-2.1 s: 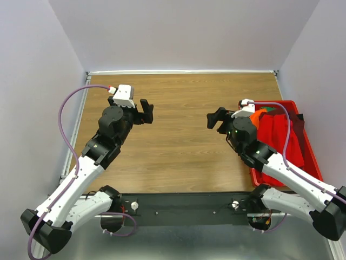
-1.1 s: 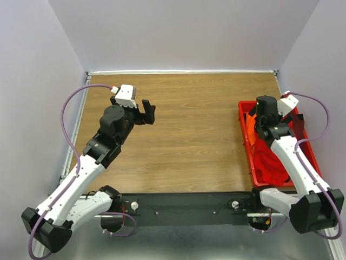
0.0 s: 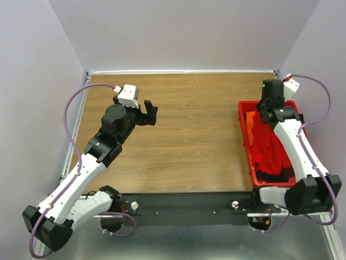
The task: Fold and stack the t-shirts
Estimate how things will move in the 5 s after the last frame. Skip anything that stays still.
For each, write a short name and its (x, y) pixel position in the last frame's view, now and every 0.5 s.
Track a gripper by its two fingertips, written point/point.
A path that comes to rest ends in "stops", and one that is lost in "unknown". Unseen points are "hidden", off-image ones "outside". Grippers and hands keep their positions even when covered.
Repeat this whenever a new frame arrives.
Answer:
red t-shirt: (271, 141) (205, 92) (171, 97) (178, 123) (179, 126) (179, 125) (181, 114) (172, 94) (169, 89) (173, 109) (174, 110)
robot's left gripper: (138, 104)/(156, 107) (125, 102)/(145, 102) (118, 101)/(137, 99) (142, 132)/(154, 129) (164, 149)/(176, 148) (168, 143)/(168, 143) (130, 119)/(130, 119) (108, 67)/(108, 67) (98, 82)/(98, 82) (112, 117)/(118, 112) (114, 138)/(118, 133)
robot's right gripper: (264, 105)/(264, 105) (197, 61)/(197, 61) (212, 85)/(225, 89) (186, 138)/(200, 138) (197, 143)/(211, 144) (209, 141)/(209, 141) (232, 114)/(232, 114) (232, 53)/(232, 53) (237, 68)/(237, 68) (221, 103)/(235, 108) (217, 128)/(230, 134)

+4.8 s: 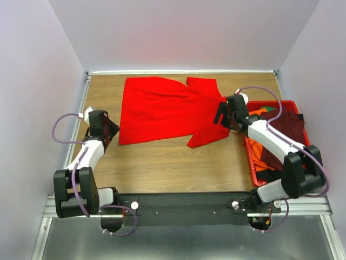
robot's left gripper: (113, 131)/(118, 127) (118, 138)/(122, 134) (116, 141)/(120, 136) (118, 144)/(122, 140) (119, 130)/(119, 130) (117, 126)/(117, 126) (110, 114)/(110, 114) (111, 114)/(111, 114) (113, 117)/(113, 117) (115, 120)/(115, 120) (113, 124)/(113, 124)
robot's right gripper: (216, 120)/(230, 125) (217, 127)/(230, 132) (217, 128)/(231, 133) (217, 128)/(231, 134) (217, 131)/(230, 136) (222, 133)/(222, 133) (225, 107)/(225, 107) (214, 107)/(226, 111) (221, 128)/(231, 131) (224, 129)/(224, 129) (233, 117)/(233, 117)

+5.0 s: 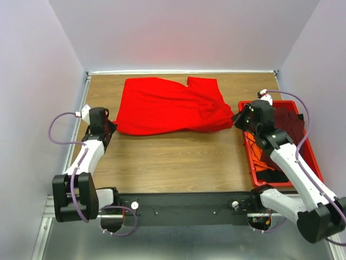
red t-shirt: (174, 106) (175, 112) (176, 117) (176, 119) (173, 119) (167, 124) (167, 122) (168, 117) stops
robot's left gripper: (113, 125)/(113, 125) (109, 128)/(109, 128) (112, 133)/(112, 133) (111, 133)/(111, 133) (97, 124)/(97, 124) (93, 127)/(93, 127) (102, 134)/(102, 134) (104, 124)/(104, 124) (105, 116)/(105, 116) stops
robot's right gripper: (233, 117)/(233, 117) (236, 131)/(236, 131) (226, 141)/(226, 141) (225, 147)/(225, 147) (223, 144)/(223, 144) (202, 152)/(202, 152) (204, 130)/(204, 130) (214, 114)/(214, 114) (215, 112)/(215, 112) (220, 113)/(220, 113) (215, 109)/(215, 109)

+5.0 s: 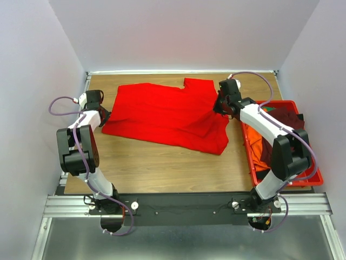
robot's left gripper: (106, 119)/(106, 119) (105, 114)/(105, 114) (105, 113)/(105, 113) (105, 114)/(105, 114) (105, 114)/(105, 114) (104, 114)/(104, 114) (102, 110)/(108, 104) (116, 121)/(122, 116) (121, 122)/(126, 117) stops
robot's right gripper: (215, 109)/(215, 109) (212, 106)/(212, 106) (211, 103)/(211, 103) (213, 99)/(213, 99) (213, 99)/(213, 99) (215, 100)/(215, 100) (212, 103)/(216, 104) (205, 115)/(214, 117) (201, 122)/(208, 124) (200, 124)/(202, 124) (191, 106)/(191, 106)

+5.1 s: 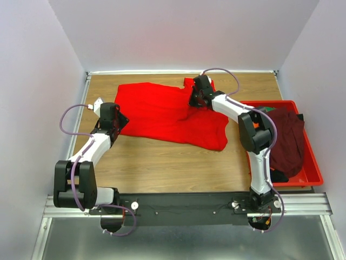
red t-shirt: (168, 113) (168, 113) (168, 113) (168, 113) (168, 113) (168, 113) (168, 113) (168, 113) (167, 114) (166, 125) (166, 135)
robot's left gripper: (121, 122)/(126, 118) (121, 125)/(127, 120) (112, 133)/(118, 125) (105, 135)/(110, 128) (105, 135)/(110, 127) (106, 136)/(111, 128) (107, 133)/(112, 126) (108, 128)/(111, 124) (108, 128)/(108, 128) (101, 136)/(101, 136) (94, 146)/(100, 135)
robot's right gripper: (188, 104)/(188, 104) (180, 101)/(186, 102) (197, 112)/(206, 114) (214, 138)/(223, 141) (218, 143)/(220, 144) (227, 141)/(228, 141) (221, 139)/(228, 141) (217, 143)/(224, 144) (219, 146)/(219, 146) (221, 148)/(221, 148) (220, 155)/(228, 158)

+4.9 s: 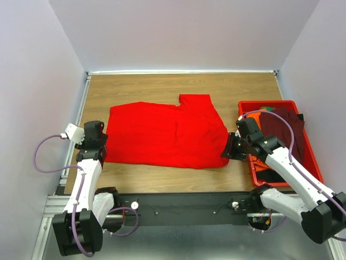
robot's left gripper: (95, 145)/(99, 136) (91, 117)/(98, 108) (100, 104)/(108, 98) (106, 109)/(115, 104) (113, 108)/(118, 105) (119, 104)/(119, 104) (121, 111)/(121, 111) (120, 119)/(128, 118) (123, 122)/(129, 120) (127, 126)/(131, 125) (130, 125)/(133, 124)
robot's right gripper: (222, 155)/(226, 157) (209, 116)/(220, 119) (205, 97)/(214, 99) (203, 96)/(213, 97) stops

